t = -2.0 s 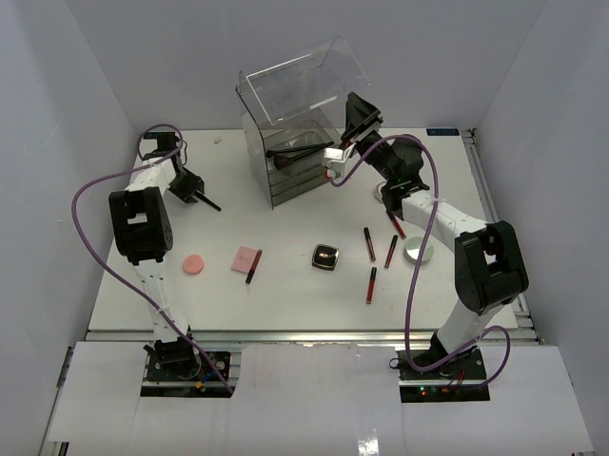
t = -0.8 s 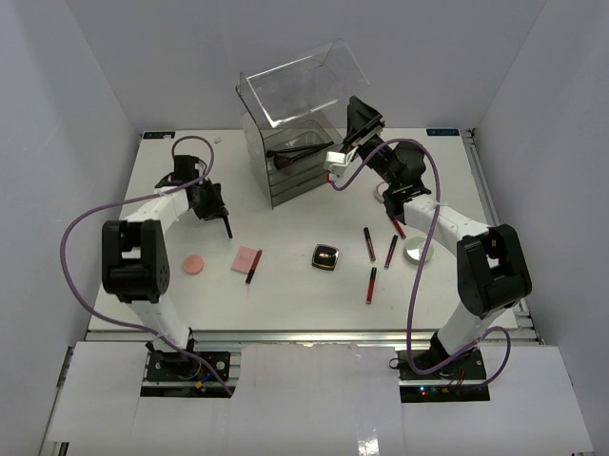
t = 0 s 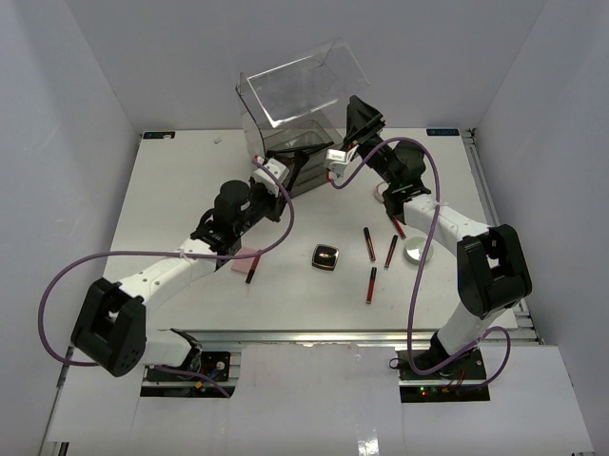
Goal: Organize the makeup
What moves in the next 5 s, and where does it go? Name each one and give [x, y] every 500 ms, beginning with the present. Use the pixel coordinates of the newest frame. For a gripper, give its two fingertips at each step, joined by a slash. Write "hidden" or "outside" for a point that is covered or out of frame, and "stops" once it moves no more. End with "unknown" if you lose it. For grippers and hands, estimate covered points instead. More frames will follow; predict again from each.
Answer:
black makeup brush: [290, 181] [299, 153] [300, 143] [298, 141] [300, 146] [303, 158] [306, 161] stops
clear organizer lid: [305, 85] [305, 90] [305, 91] [305, 89] [305, 89] [305, 89] [305, 89] [300, 107] [298, 113] stops
robot's left gripper: [287, 190]/[291, 193] [296, 156]/[301, 159] [295, 145]/[299, 147] [292, 140]/[296, 142] [294, 147]/[298, 150] [288, 149]/[300, 156] [286, 168]/[299, 178] [259, 177]/[284, 193] [278, 206]/[299, 211] [295, 203]/[309, 194] [300, 183]/[307, 173]
robot's right gripper: [349, 105]/[352, 97] [349, 104]/[353, 96] [350, 104]/[353, 95] [350, 100]/[354, 92] [350, 101]/[354, 93] [350, 101]/[354, 93] [350, 100]/[354, 92] [356, 154]/[359, 139] [354, 198]/[360, 171] [366, 236]/[372, 216] [371, 240]/[375, 223]

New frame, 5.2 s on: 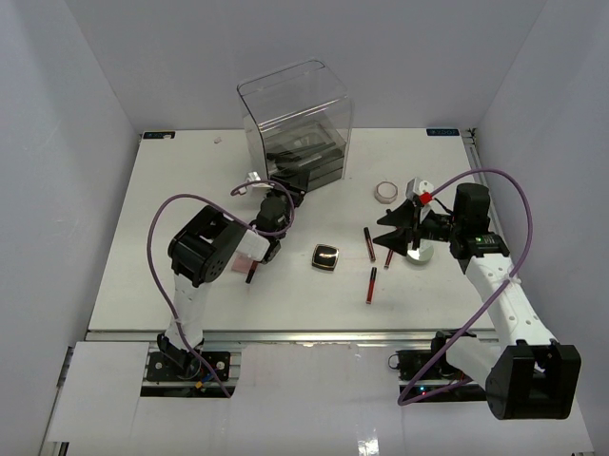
clear organizer drawer: [303, 169] [303, 169] [303, 169] [303, 172] [306, 182] [308, 191] stops
robot's left gripper: [302, 178]/[307, 170] [301, 178]/[304, 170] [302, 175]/[303, 173] [303, 180]/[303, 179] [310, 199]/[310, 198] [310, 207]/[311, 205] [314, 221]/[319, 211] [314, 240]/[324, 235] [275, 207]/[301, 218] [260, 229]/[286, 244] [256, 228]/[283, 244]
robot's right gripper: [372, 239]/[377, 222] [377, 238]/[382, 221] [382, 237]/[386, 220] [384, 236]/[388, 220] [386, 234]/[391, 218] [386, 233]/[393, 216] [386, 231]/[395, 214] [387, 233]/[399, 215] [405, 241]/[425, 227] [409, 251]/[433, 241] [405, 254]/[429, 246]

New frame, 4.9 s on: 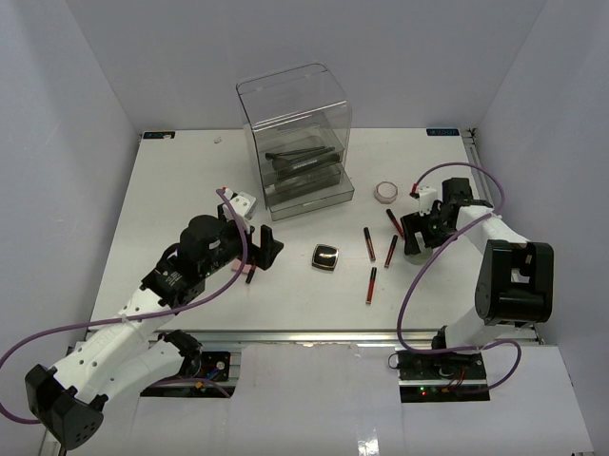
round pale green compact: [418, 250] [416, 249] [419, 233] hidden hidden [334, 182] stops
robot's left gripper: [256, 228]/[283, 244] [256, 228]/[283, 244] [256, 229]/[283, 245] [256, 231]/[283, 246] [253, 230]/[280, 244] [253, 232]/[281, 245] [253, 242]/[279, 252] [242, 251]/[269, 256] [237, 250]/[262, 254] [234, 252]/[255, 256] [232, 252]/[253, 256]
robot's right gripper: [405, 253]/[429, 245] [403, 259]/[428, 249] [408, 247]/[430, 235] [346, 193]/[364, 175] [324, 184]/[342, 168] [323, 185]/[344, 167] [338, 219]/[351, 196] [359, 246]/[367, 220] [361, 247]/[370, 220] stops

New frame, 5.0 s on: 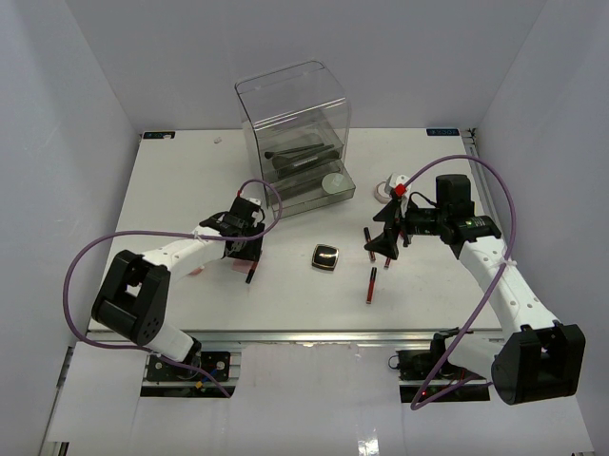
red lip gloss with black cap: [253, 266] [253, 266] [254, 266] [254, 267] [255, 267] [262, 269] [271, 271] [280, 274] [286, 274] [290, 276] [297, 276]
robot's left gripper: [232, 252]/[253, 256] [234, 255]/[254, 259] [236, 255]/[256, 260] [234, 252]/[255, 256] [234, 255]/[254, 259] [235, 257]/[254, 261] [235, 257]/[256, 261] [239, 257]/[256, 259] [269, 232]/[286, 237] [296, 192]/[307, 207] [300, 173]/[305, 191]
robot's right gripper: [364, 245]/[373, 219] [365, 245]/[374, 219] [366, 244]/[375, 219] [366, 244]/[375, 218] [367, 244]/[376, 218] [368, 243]/[376, 218] [368, 243]/[377, 217] [370, 242]/[378, 217] [370, 242]/[379, 217] [372, 241]/[382, 216] [374, 240]/[384, 216]

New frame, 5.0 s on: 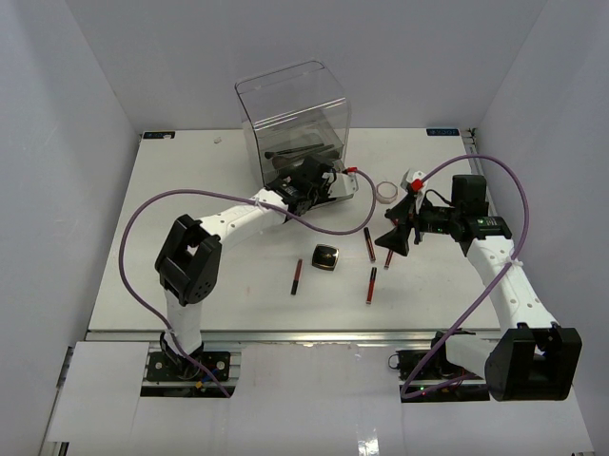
round pale pink powder jar: [385, 192] [385, 192] [385, 192] [385, 192] [385, 192] [386, 192] [391, 194] [365, 177] [315, 192] stops
robot's left gripper: [300, 173]/[305, 191] [296, 169]/[305, 196] [265, 171]/[294, 192] [234, 233]/[264, 244] stops
robot's right gripper: [374, 240]/[384, 216] [376, 239]/[387, 215] [384, 224]/[405, 212] [381, 186]/[407, 182] [376, 195]/[400, 191] [376, 195]/[399, 191] [384, 197]/[404, 191] [349, 172]/[368, 157] [300, 194]/[313, 176] stops

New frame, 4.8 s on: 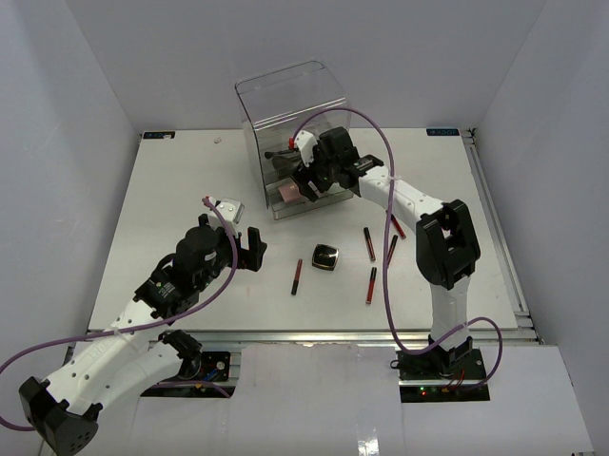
round peach makeup sponge: hidden hidden [193, 264] [193, 264] [193, 264] [195, 261] [195, 262] [195, 263] [212, 255] hidden hidden
robot's left gripper: [235, 234]/[265, 244] [235, 234]/[265, 243] [225, 238]/[247, 239] [182, 263]/[207, 245] [176, 278]/[198, 257] [180, 274]/[199, 254] [181, 270]/[201, 250] [184, 275]/[204, 257] [190, 271]/[205, 258] [268, 229]/[287, 229] [326, 181]/[345, 191]
robot's right gripper: [300, 193]/[315, 174] [300, 194]/[316, 173] [325, 229]/[333, 203] [344, 241]/[350, 216] [347, 248]/[353, 221] [349, 253]/[354, 227] [349, 253]/[354, 227] [349, 252]/[355, 226] [351, 251]/[356, 225] [368, 239]/[378, 213] [380, 233]/[393, 210]

